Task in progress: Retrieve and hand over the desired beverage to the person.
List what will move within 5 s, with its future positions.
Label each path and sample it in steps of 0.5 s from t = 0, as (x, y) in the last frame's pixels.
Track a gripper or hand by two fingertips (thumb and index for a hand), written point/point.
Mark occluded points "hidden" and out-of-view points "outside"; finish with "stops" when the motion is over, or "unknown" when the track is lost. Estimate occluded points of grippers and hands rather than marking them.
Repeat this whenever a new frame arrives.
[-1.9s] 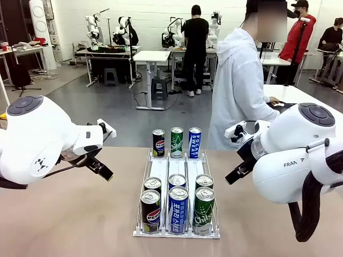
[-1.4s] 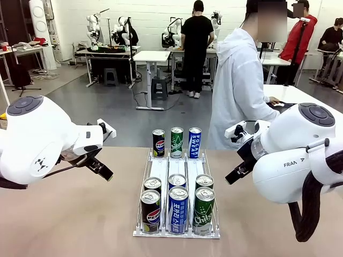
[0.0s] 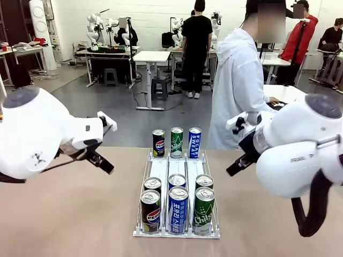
black serving tray: (298, 115) (298, 115) (298, 115) (296, 111) (289, 107) (278, 105) (270, 108) (249, 109) (198, 109) (192, 108) (186, 107)
hand on the left: outside (314, 125)/(311, 128) (314, 125)/(311, 128) (314, 120)/(310, 124) (306, 116)/(301, 120) (285, 114)/(281, 118) (261, 114)/(257, 118) (225, 110)/(222, 115) (166, 103)/(162, 108) (158, 101)/(155, 106) (150, 99)/(147, 103)
hand on the right: (279, 102)/(280, 103) (279, 102)/(281, 103) (279, 101)/(281, 103) (277, 99)/(280, 100) (272, 95)/(274, 97) (271, 93)/(272, 96) (277, 96)/(275, 100) (268, 102)/(269, 106) (232, 107)/(233, 112) (230, 106)/(231, 111) (228, 104)/(229, 111)
robot's left gripper: (111, 174)/(94, 161) (105, 123)/(86, 106) (105, 103)/(84, 85) (107, 103)/(87, 87) (50, 79)/(47, 78) outside stops
robot's right gripper: (248, 163)/(230, 175) (284, 121)/(262, 137) (305, 97)/(279, 117) (306, 100)/(282, 118) (333, 97)/(324, 95) outside outside stops

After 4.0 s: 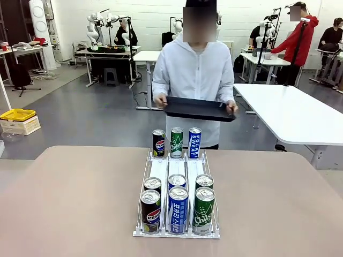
black serving tray: (198, 109) (192, 108) (186, 107) (180, 106) (174, 108) (172, 109) (174, 107) (178, 107) stops
hand on the left: (166, 103)/(162, 108) (158, 101)/(155, 106) (150, 99)/(147, 103) (142, 97)/(138, 102) (132, 100)/(129, 106) (130, 101)/(127, 107) (135, 100)/(132, 106) (141, 102)/(139, 107) stops
hand on the right: (232, 107)/(233, 112) (230, 106)/(231, 111) (228, 104)/(229, 111) (225, 103)/(226, 109) (219, 103)/(221, 108) (216, 103)/(217, 109) (216, 102)/(217, 107) (214, 103)/(217, 109) (202, 109)/(214, 116) (188, 126)/(206, 133) (188, 126)/(203, 131)

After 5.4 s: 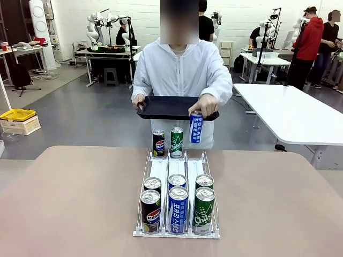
blue Pocari Sweat can, English lettering: (196, 127) (200, 95) (198, 101) (196, 118) (196, 139) (196, 143) stops
hand on the right: (190, 114)/(205, 118) (193, 79)/(210, 84) (191, 85)/(207, 89) (190, 103)/(206, 108) (190, 125)/(205, 131) (202, 114)/(215, 126) (212, 104)/(215, 113) (212, 104)/(213, 110) (214, 102)/(215, 109) (218, 100)/(219, 107) (219, 100)/(220, 107)
robot's left gripper: outside outside outside outside outside outside outside (97, 104)/(80, 99) (156, 148)/(126, 142) (173, 148)/(143, 146) (173, 147)/(142, 145)

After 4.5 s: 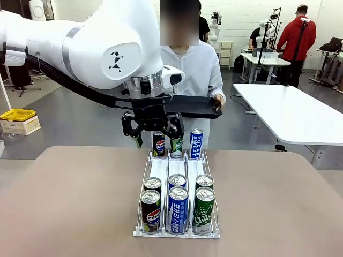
robot's left gripper: (173, 148)/(143, 146) (173, 147)/(142, 145) (182, 165)/(149, 163) (194, 184)/(160, 184) (194, 193)/(161, 193) (192, 197)/(160, 194) (193, 195)/(161, 192) (192, 195)/(161, 192) (192, 195)/(161, 192) (192, 196)/(161, 193) (192, 198)/(161, 195)

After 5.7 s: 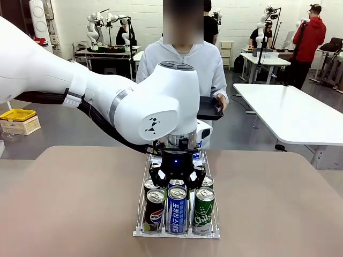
black serving tray: (182, 108) (182, 108) (182, 107) (180, 105) (179, 106) (176, 124) (175, 131) (175, 132) stops
blue Pocari Sweat can, Korean lettering: (177, 210) (177, 210) (176, 190) (174, 154) (171, 127) (171, 123) (171, 123) (171, 123) (171, 123) (165, 118) (158, 113)
blue Pocari Sweat can, Korean lettering: (177, 196) (177, 196) hidden (177, 210) stops
hand on the left: outside outside outside (144, 94)/(140, 101) (139, 93)/(135, 102) (132, 109)/(127, 119) (128, 117)/(123, 127) (127, 118)/(123, 127) (126, 119)/(124, 127) (125, 120)/(124, 128) (124, 121)/(123, 129)
hand on the right: (219, 100)/(221, 109) (219, 100)/(221, 109) (220, 99)/(221, 106) (221, 98)/(222, 105) (224, 99)/(224, 108) (225, 111)/(228, 125) (226, 115)/(230, 131) (227, 118)/(230, 132) (229, 122)/(231, 133) stops
robot's left gripper: (179, 197)/(178, 197) (182, 197)/(175, 196) (188, 176)/(168, 174) (190, 125)/(167, 124) (182, 104)/(160, 104) (183, 104)/(161, 105) (183, 104)/(161, 105) (183, 104)/(161, 105) (183, 104)/(161, 105) (183, 104)/(161, 105) (172, 87)/(152, 87)

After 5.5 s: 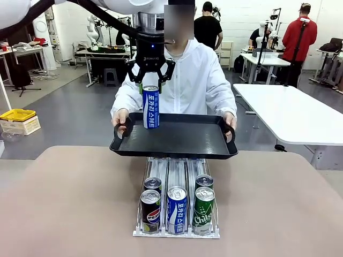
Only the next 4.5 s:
black serving tray: (174, 135) (176, 134) (178, 133) (179, 133) (179, 134) (178, 128) (178, 118) (179, 108) (179, 102) (181, 110)
blue Pocari Sweat can, Korean lettering: (151, 107) (151, 109) (152, 111) (158, 115) (160, 117) (160, 111) (161, 102) (163, 93) (165, 87) hidden
hand on the left: (123, 122)/(122, 130) (125, 120)/(124, 127) (127, 118)/(126, 125) (128, 119)/(127, 126) (128, 120)/(127, 127) (129, 114)/(128, 121) (131, 105)/(130, 112) (134, 97)/(133, 104) (137, 94)/(137, 100) (143, 103)/(142, 108)
hand on the right: (228, 124)/(229, 135) (231, 122)/(232, 134) (233, 122)/(234, 133) (234, 122)/(235, 133) (233, 123)/(234, 134) (231, 117)/(233, 128) (229, 109)/(231, 118) (225, 100)/(226, 109) (218, 95)/(220, 102) (217, 105)/(218, 111)
robot's left gripper: (159, 93)/(143, 93) (160, 94)/(143, 95) (160, 96)/(143, 97) (166, 101)/(151, 102) (170, 101)/(150, 102) (173, 100)/(149, 100) (174, 100)/(148, 100) (181, 92)/(150, 88) (175, 111)/(142, 105) (159, 125)/(124, 120)

